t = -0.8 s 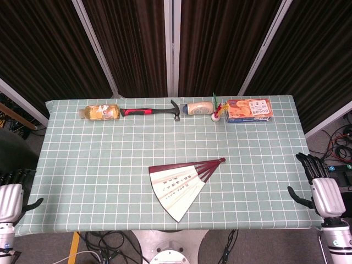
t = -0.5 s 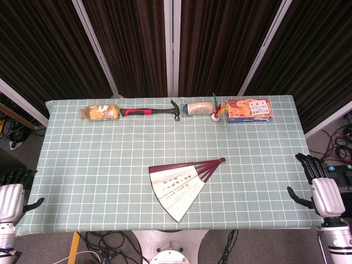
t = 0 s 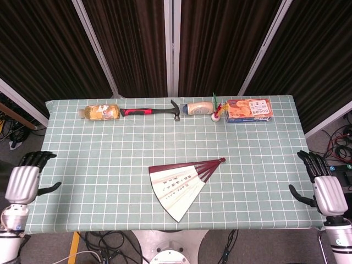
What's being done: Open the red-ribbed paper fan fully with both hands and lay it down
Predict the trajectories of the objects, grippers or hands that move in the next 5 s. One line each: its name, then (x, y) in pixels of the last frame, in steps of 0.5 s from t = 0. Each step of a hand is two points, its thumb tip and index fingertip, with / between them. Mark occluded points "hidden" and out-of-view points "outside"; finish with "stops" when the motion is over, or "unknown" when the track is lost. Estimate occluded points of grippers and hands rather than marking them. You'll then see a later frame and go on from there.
red-ribbed paper folding fan: (181, 184) (181, 184) (181, 184) (181, 184) (181, 184) (180, 185) (178, 186) (171, 185) (162, 179) (154, 167) (152, 148)
left robot hand: (61, 183)/(56, 156) (115, 164)/(119, 143) (154, 165)/(160, 150) (166, 167)/(174, 153) (175, 169)/(184, 157) (177, 172)/(183, 162) (176, 173)/(180, 165) (173, 170)/(176, 163) (170, 167)/(172, 161) (155, 160)/(154, 152) (144, 148)/(139, 143)
right robot hand: (289, 185)/(298, 153) (290, 184)/(297, 152) (291, 183)/(299, 151) (294, 183)/(302, 150) (297, 183)/(306, 150) (298, 183)/(307, 150) (299, 183)/(309, 150) (299, 183)/(308, 150) (291, 183)/(299, 150) (276, 183)/(279, 149) (241, 173)/(234, 147)

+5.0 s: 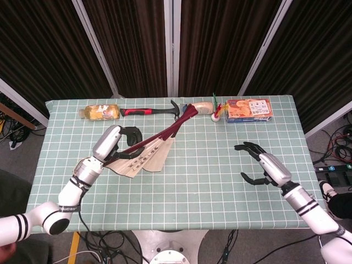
red-ribbed paper folding fan: (152, 148) (156, 146) (167, 151) (170, 151) (168, 151) (169, 150) (172, 147) (173, 148) (173, 145) (173, 149) (178, 155)
left robot hand: (144, 148)/(139, 143) (146, 149)/(142, 143) (157, 155)/(152, 148) (160, 155)/(156, 150) (154, 155)/(150, 150) (143, 156)/(139, 151) (134, 157)/(131, 152) (128, 159)/(128, 153) (124, 163)/(129, 150) (122, 170)/(131, 157) (125, 179)/(138, 157)
right robot hand: (241, 173)/(234, 147) (206, 161)/(197, 142) (189, 161)/(190, 139) (186, 156)/(178, 140) (188, 150)/(183, 136) (199, 144)/(194, 134) (213, 140)/(207, 135) (224, 140)/(219, 135) (226, 144)/(221, 136) (224, 152)/(219, 143) (228, 161)/(223, 151)

